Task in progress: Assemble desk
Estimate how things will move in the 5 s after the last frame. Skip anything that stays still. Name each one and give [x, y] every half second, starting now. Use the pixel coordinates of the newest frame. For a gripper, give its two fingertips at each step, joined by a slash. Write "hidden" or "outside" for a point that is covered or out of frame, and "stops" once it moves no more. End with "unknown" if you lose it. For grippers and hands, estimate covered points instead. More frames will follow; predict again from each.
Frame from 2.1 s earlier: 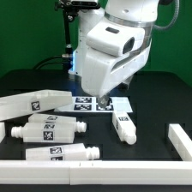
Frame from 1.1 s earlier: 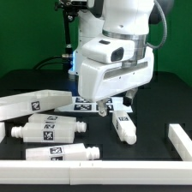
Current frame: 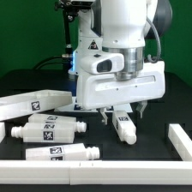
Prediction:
white desk leg: [124, 127] [132, 117] [139, 108] [149, 101] [161, 107] [161, 109] stops
gripper: [108, 123]/[134, 118] [113, 127]/[133, 122] [123, 117]/[134, 115] [141, 100]/[152, 99] [154, 107]/[164, 106] [145, 105]/[165, 102] [128, 88]/[152, 83] [116, 90]/[139, 84] [112, 93]/[134, 85] [109, 99]/[126, 88] [90, 102]/[104, 90]

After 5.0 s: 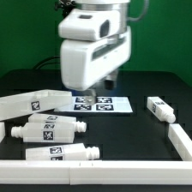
white desk leg: [61, 155] [61, 155] [61, 155] [61, 155] [61, 155] [62, 155] [62, 155] [73, 153] [78, 152] stops
gripper: [90, 102]/[104, 90] [82, 105]/[96, 91] [70, 122]/[93, 108] [55, 131]/[83, 117] [56, 135]/[84, 121] [53, 145]/[82, 131] [61, 149]/[89, 134] [76, 145]/[102, 132] [73, 139]/[101, 126] [79, 144]/[104, 130] [85, 149]/[104, 134]

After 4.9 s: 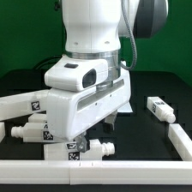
white desk leg: [78, 152] [78, 152] [85, 142] [92, 130] [96, 121] [100, 113] [103, 105] [114, 99] [115, 99] [118, 103] [122, 107]
gripper: [85, 148]/[105, 133] [85, 156]/[95, 139] [89, 150]/[93, 143] [111, 125]/[112, 119] [115, 120]/[114, 115] [112, 112]/[111, 107] [122, 102]/[118, 98] [132, 97]/[126, 93] [129, 94]/[120, 91] [129, 96]/[119, 93] [133, 100]/[123, 97]

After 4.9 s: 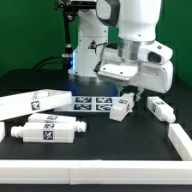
white desk leg: [122, 107] [121, 108] [119, 108] stops
gripper: [135, 100]/[125, 97] [132, 101]/[119, 98] [129, 91]/[105, 83] [121, 93]/[97, 86] [103, 96]/[92, 85] [94, 96]/[95, 84] [83, 101]/[95, 88] [67, 109]/[80, 100] [65, 111]/[78, 101] [51, 115]/[65, 105] [41, 118]/[57, 109]

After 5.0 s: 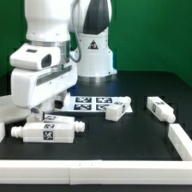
white desk leg: [55, 123] [53, 123] [53, 123] [53, 123] [67, 112] [82, 102] [90, 95] [85, 91] [87, 95] [91, 102] [92, 107]
gripper: [41, 118]/[57, 109] [37, 120]/[53, 110] [37, 122]/[53, 112] [44, 120]/[57, 115] [48, 119]/[54, 116] [76, 98]/[81, 96] [82, 94]/[84, 93] [80, 88]/[77, 86] [92, 92]/[84, 90] [98, 101]/[89, 100] [101, 104]/[85, 102]

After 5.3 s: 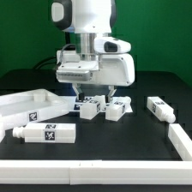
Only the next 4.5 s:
white desk leg: [46, 133] [46, 133] [46, 133] [46, 133] [46, 133] [46, 133] [47, 133] [48, 132] [57, 135] [57, 136]
gripper: [106, 102]/[83, 100] [106, 102]/[81, 101] [97, 104]/[78, 100] [97, 105]/[85, 100] [85, 116]/[81, 107] [63, 126]/[66, 115] [63, 140]/[67, 127] [65, 136]/[67, 130] [65, 143]/[74, 138] [60, 143]/[74, 139]

